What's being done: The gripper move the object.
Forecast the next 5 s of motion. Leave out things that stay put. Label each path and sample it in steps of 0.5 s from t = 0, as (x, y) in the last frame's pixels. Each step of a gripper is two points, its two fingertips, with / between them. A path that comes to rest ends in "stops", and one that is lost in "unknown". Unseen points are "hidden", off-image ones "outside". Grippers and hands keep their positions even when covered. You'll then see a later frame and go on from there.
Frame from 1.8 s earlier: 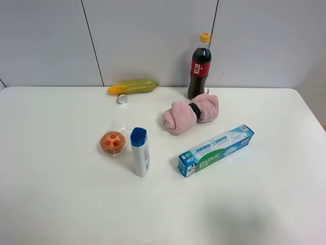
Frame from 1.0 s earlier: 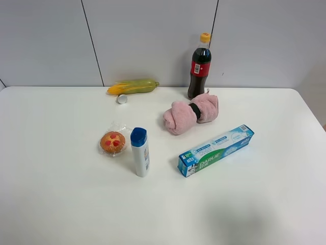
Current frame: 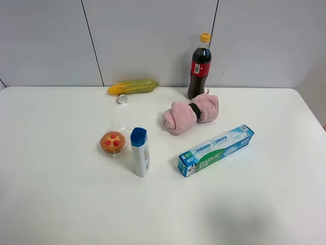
black robot gripper: outside outside (126, 63)/(125, 52) (149, 77)/(149, 66) (180, 95)/(179, 85) (191, 108)/(188, 97) (197, 114)/(192, 102) (198, 118)/(192, 105) (198, 125)/(190, 110) (197, 127)/(190, 112) (197, 128)/(190, 112)

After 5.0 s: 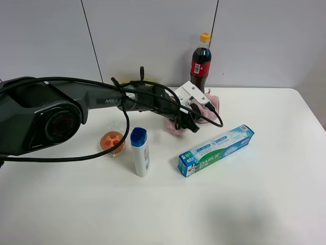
rolled pink towel with black band: (192, 114) (197, 94) (176, 74) (107, 61) (83, 80) (77, 99) (72, 116) (69, 128) stops
black robot gripper: (197, 130)/(190, 114) (199, 110)/(192, 94) (179, 87)/(174, 71) (117, 70)/(106, 58) (93, 88)/(79, 79) (87, 106)/(73, 98) (82, 122)/(68, 115) (79, 130)/(66, 123) (80, 113)/(70, 105) (68, 103)/(59, 93) (31, 109)/(20, 97)

